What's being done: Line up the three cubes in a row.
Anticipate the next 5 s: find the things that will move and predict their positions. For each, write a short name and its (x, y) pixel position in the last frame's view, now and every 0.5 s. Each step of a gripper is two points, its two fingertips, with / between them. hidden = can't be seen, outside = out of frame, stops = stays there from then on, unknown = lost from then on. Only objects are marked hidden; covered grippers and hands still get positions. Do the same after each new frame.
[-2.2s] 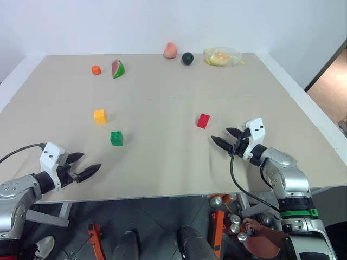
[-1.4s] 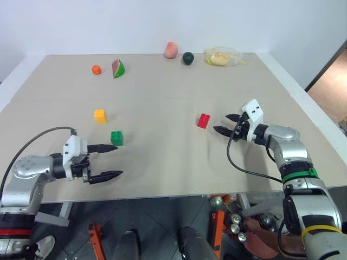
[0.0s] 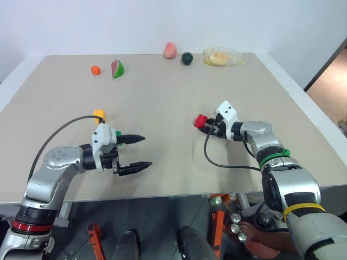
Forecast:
red toy brick: (201, 121) (197, 131) (192, 147) (189, 153) (188, 153) (189, 154) (190, 154) stops
green toy brick: (117, 139) (117, 139) (116, 139) (115, 139) (115, 139) (114, 140) (116, 139) (118, 138) (119, 138) (123, 138) (142, 142)
left gripper: (145, 138)/(152, 163) (138, 139)/(144, 165) (135, 144)/(139, 171) (135, 146)/(138, 173) (118, 141)/(126, 164) (100, 146)/(110, 165) (97, 146)/(107, 163) (106, 138)/(115, 154) (115, 134)/(124, 148) (123, 136)/(129, 144) (142, 140)/(148, 149)
right gripper: (202, 119)/(197, 127) (199, 130)/(196, 138) (194, 144)/(192, 154) (191, 149)/(189, 160) (202, 140)/(201, 157) (205, 123)/(203, 143) (198, 123)/(195, 144) (195, 131)/(191, 153) (199, 131)/(194, 152) (201, 131)/(195, 152) (203, 131)/(197, 152)

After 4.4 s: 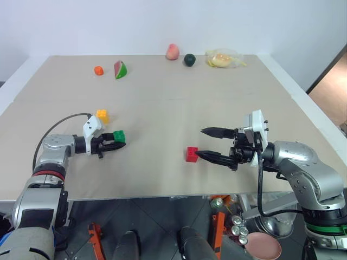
green toy brick: (119, 138) (138, 141) (157, 145) (167, 148) (166, 150) (165, 152) (163, 154) (160, 155) stops
left gripper: (119, 135)/(126, 144) (138, 139)/(144, 148) (156, 143)/(162, 153) (167, 146)/(172, 156) (166, 148)/(170, 158) (164, 150)/(169, 161) (165, 148)/(169, 163) (166, 143)/(168, 164) (164, 142)/(167, 162) (161, 142)/(165, 161) (150, 146)/(152, 166)
right gripper: (200, 131)/(195, 152) (203, 131)/(196, 152) (206, 131)/(198, 151) (207, 131)/(199, 151) (207, 131)/(198, 151) (206, 130)/(198, 151) (206, 130)/(197, 151) (205, 130)/(197, 150) (203, 129)/(195, 150) (203, 129)/(195, 150) (201, 127)/(194, 147)

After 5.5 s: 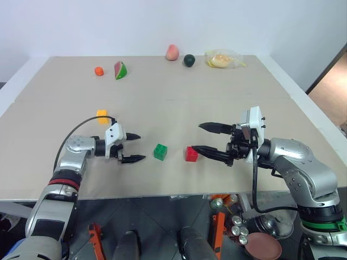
yellow toy brick: (102, 116) (106, 116) (108, 115) (108, 115) (108, 115) (108, 115) (109, 112) (117, 101) (129, 127) (134, 141) (135, 148)
left gripper: (141, 137)/(146, 157) (140, 132)/(148, 150) (122, 125)/(135, 138) (97, 116)/(117, 123) (89, 113)/(112, 117) (98, 115)/(118, 118) (103, 112)/(114, 114) (112, 100)/(125, 105) (129, 126)/(135, 135) (133, 139)/(138, 148) (135, 145)/(139, 155)
right gripper: (198, 126)/(191, 146) (198, 126)/(191, 146) (196, 118)/(187, 136) (194, 107)/(182, 124) (192, 102)/(178, 118) (190, 105)/(177, 122) (193, 106)/(180, 123) (194, 107)/(181, 124) (198, 108)/(185, 125) (203, 110)/(189, 127) (204, 113)/(190, 130)

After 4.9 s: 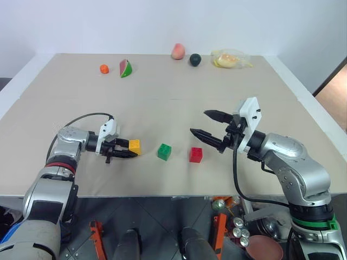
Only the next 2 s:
left gripper: (134, 145)/(138, 155) (138, 146)/(142, 157) (134, 144)/(136, 160) (110, 133)/(116, 148) (82, 125)/(97, 133)
right gripper: (204, 112)/(190, 129) (205, 115)/(191, 132) (204, 113)/(191, 131) (211, 108)/(196, 122) (222, 105)/(205, 113)

